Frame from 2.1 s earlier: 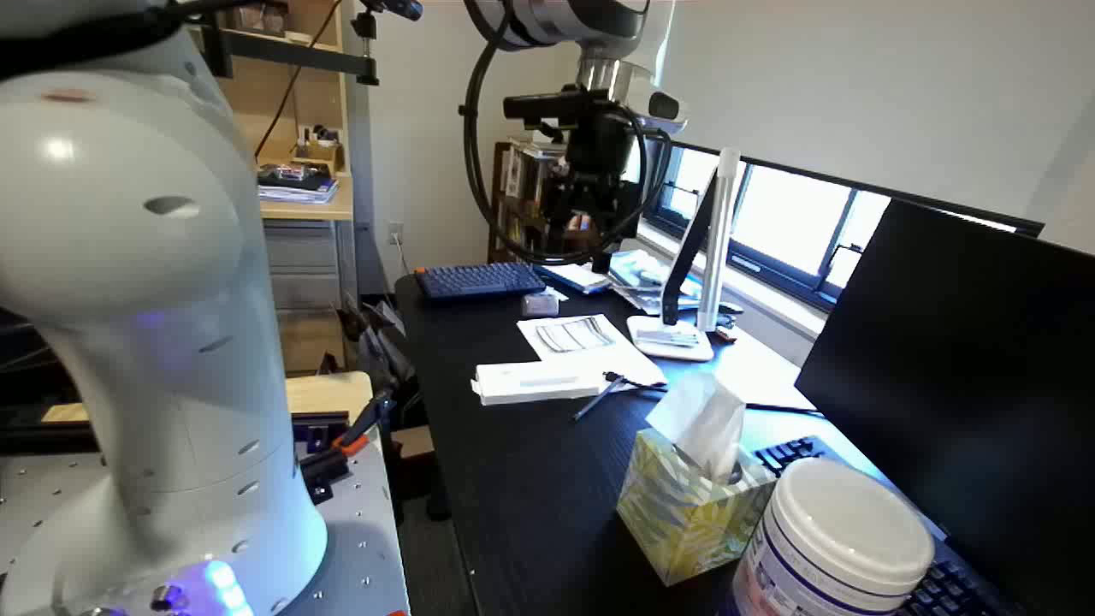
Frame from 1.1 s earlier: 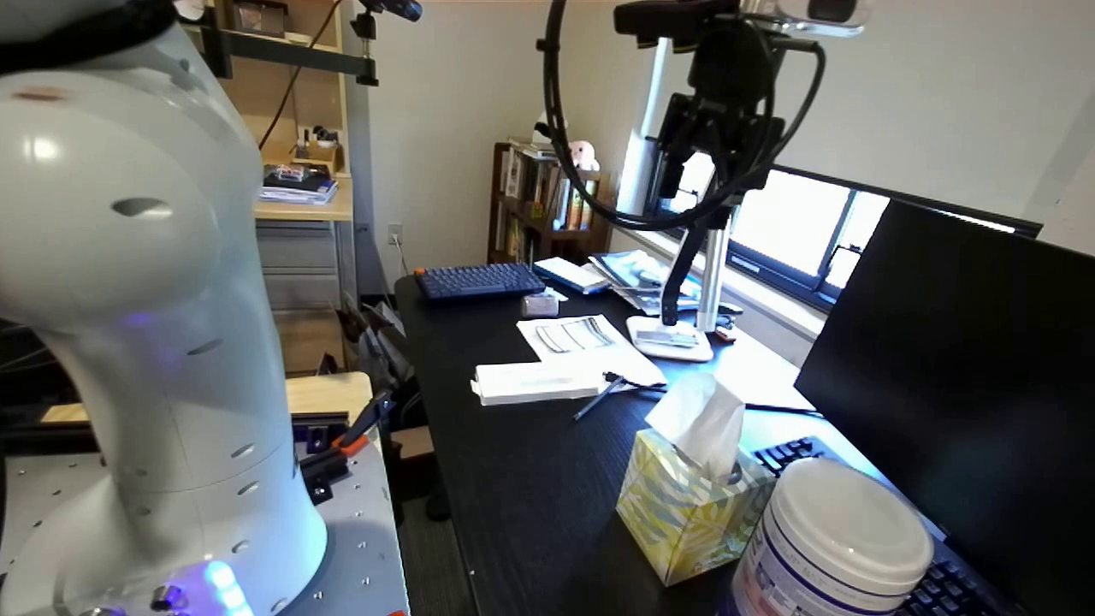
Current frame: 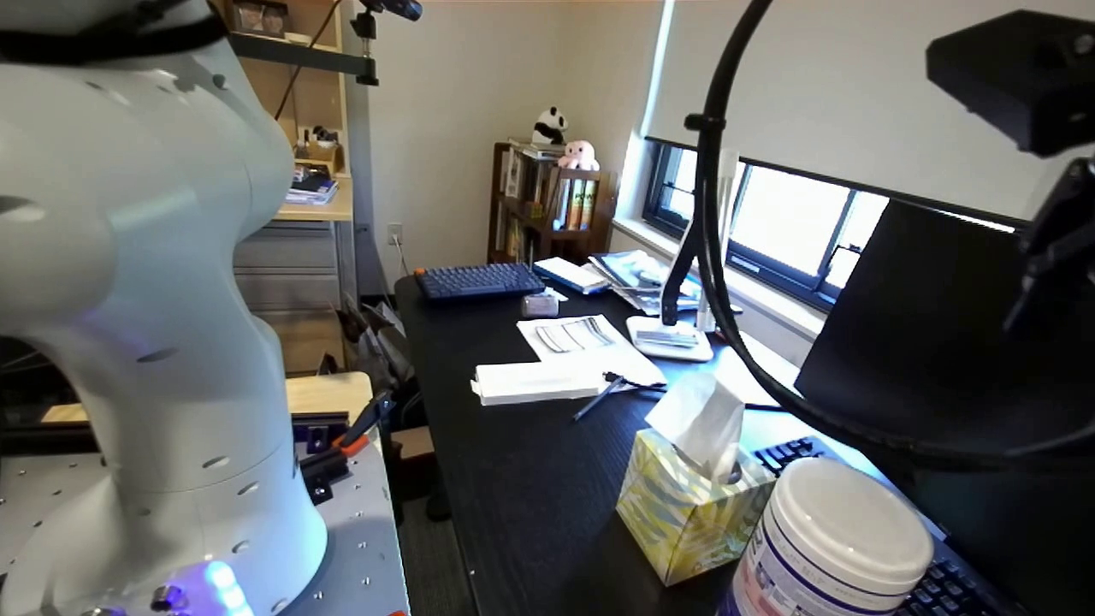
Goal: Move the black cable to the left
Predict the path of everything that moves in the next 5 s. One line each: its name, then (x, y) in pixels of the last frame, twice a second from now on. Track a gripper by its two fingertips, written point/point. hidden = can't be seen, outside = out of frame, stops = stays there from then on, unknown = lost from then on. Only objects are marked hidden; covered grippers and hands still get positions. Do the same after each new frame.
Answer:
gripper: outside/(1033, 343) outside/(1062, 361) outside outside outside outside outside outside outside outside outside

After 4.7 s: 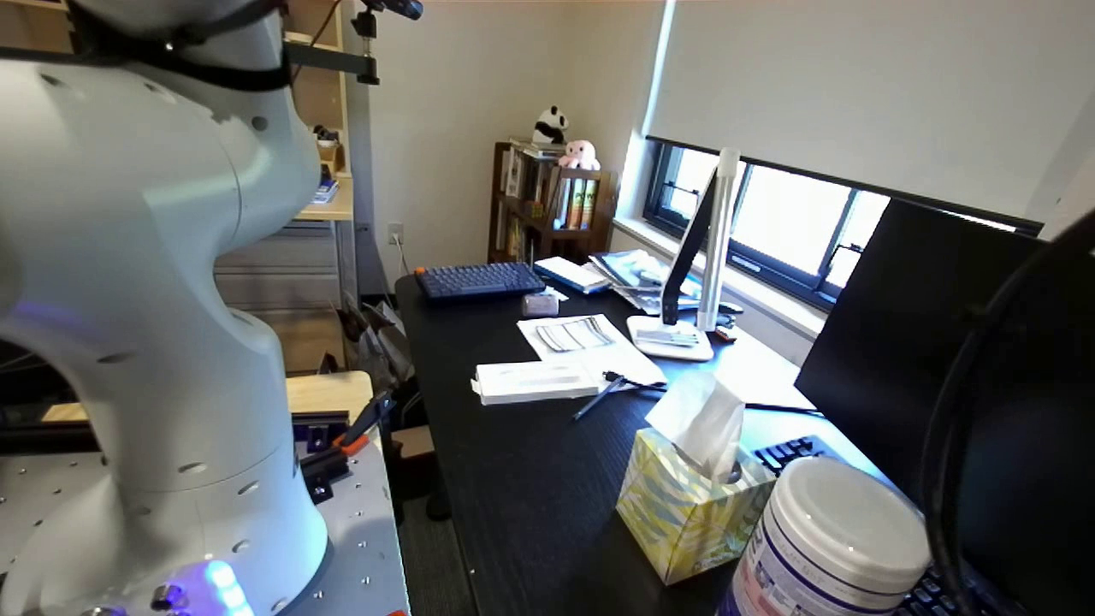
black cable: hidden (898, 484) (765, 380) (604, 380) (501, 400) (488, 407) (489, 410) (511, 428) (524, 440) (533, 447) (541, 462)
gripper: outside outside (929, 232)/(927, 227) (644, 292)/(644, 288) (542, 284)/(542, 281) (527, 245)/(526, 242) (526, 242)/(525, 239) (515, 230)/(513, 228) (542, 238)/(540, 237) (573, 234)/(571, 232) (598, 278)/(596, 277)

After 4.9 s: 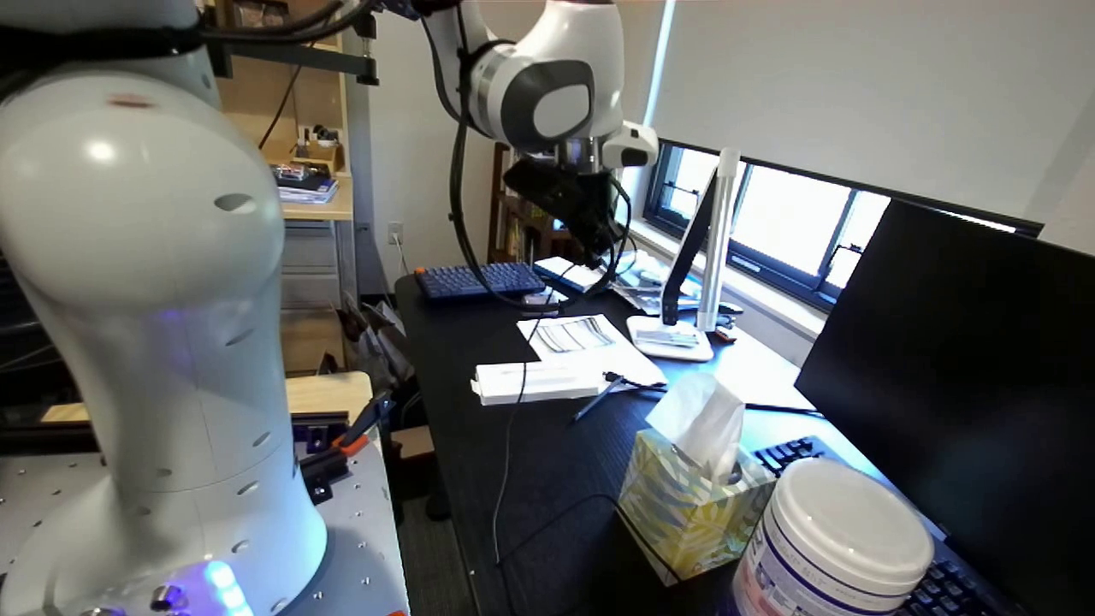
gripper: (593, 266)/(592, 265) (608, 311)/(606, 310) (587, 338)/(585, 337) (580, 328)/(567, 321) (593, 295)/(568, 274) (648, 275)/(622, 245) (654, 286)/(628, 253) (640, 305)/(615, 271) (623, 343)/(594, 306) (655, 350)/(621, 307) (659, 346)/(625, 303)

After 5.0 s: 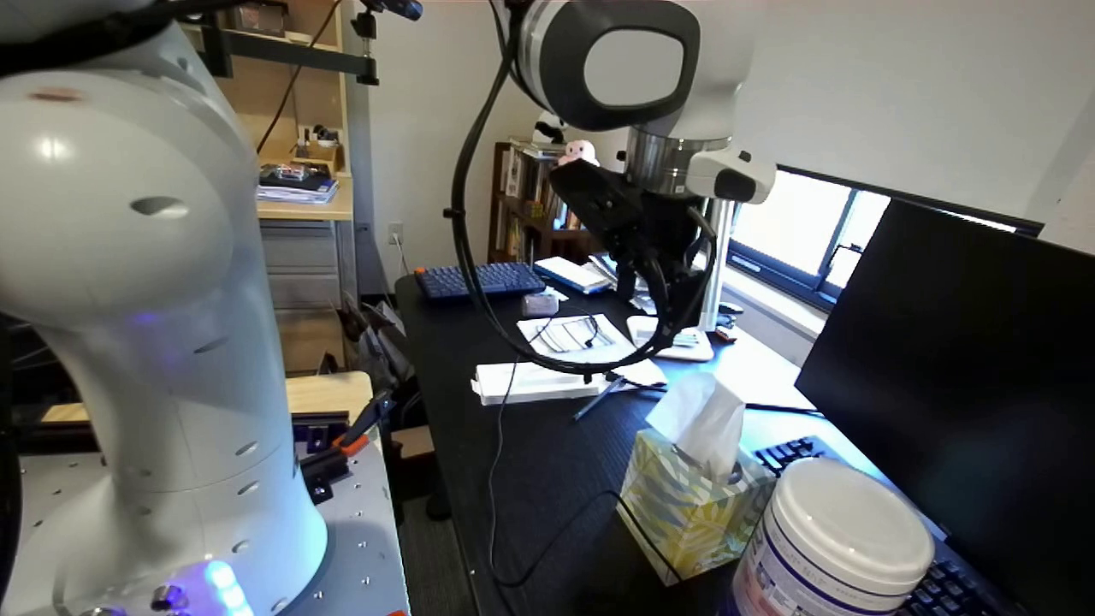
black cable: (541, 469) (541, 469) (541, 469) (541, 469) (541, 469) (541, 472) (547, 460) (547, 433) (529, 371) (509, 320) (511, 335)
gripper: (659, 346)/(625, 303) (659, 384)/(624, 334) (651, 477)/(609, 416) (613, 544)/(572, 474) (593, 561)/(563, 512) (577, 547)/(570, 534) (592, 515)/(589, 512) (573, 427)/(570, 425) (521, 318)/(519, 317) (504, 234)/(502, 233) (531, 293)/(529, 292)

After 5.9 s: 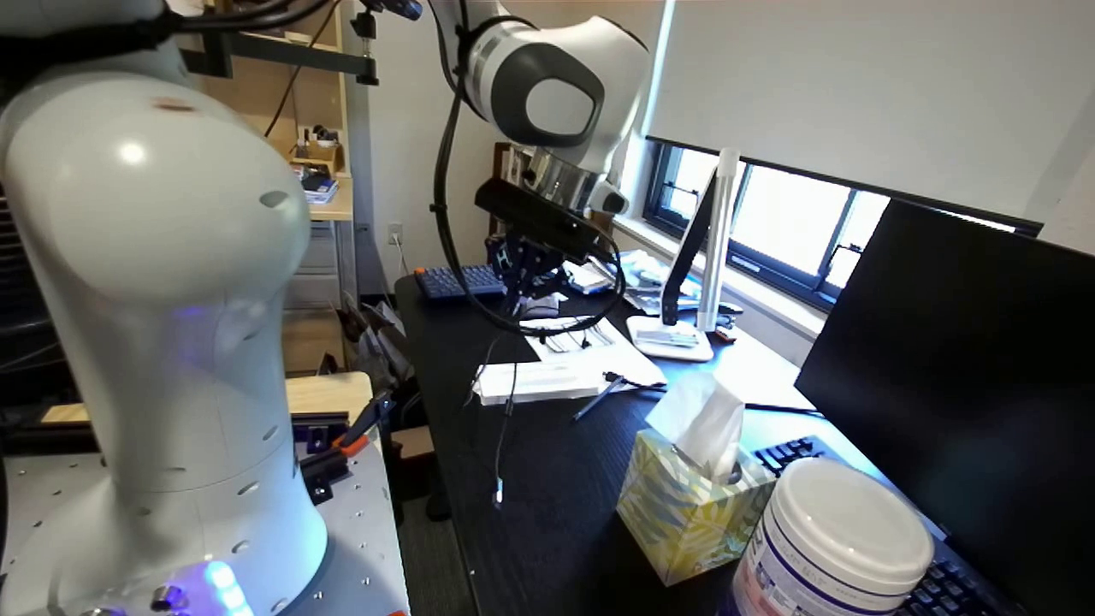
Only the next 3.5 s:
black cable: (517, 368) (521, 358) (525, 348) (525, 348) (530, 352) (538, 358) (546, 365) (547, 366)
gripper: (510, 313)/(508, 312) (500, 208)/(498, 207) (534, 227)/(532, 227) (561, 316)/(560, 316) (596, 335)/(594, 334) (602, 332)/(587, 330) (625, 320)/(590, 316) (614, 297)/(569, 286)

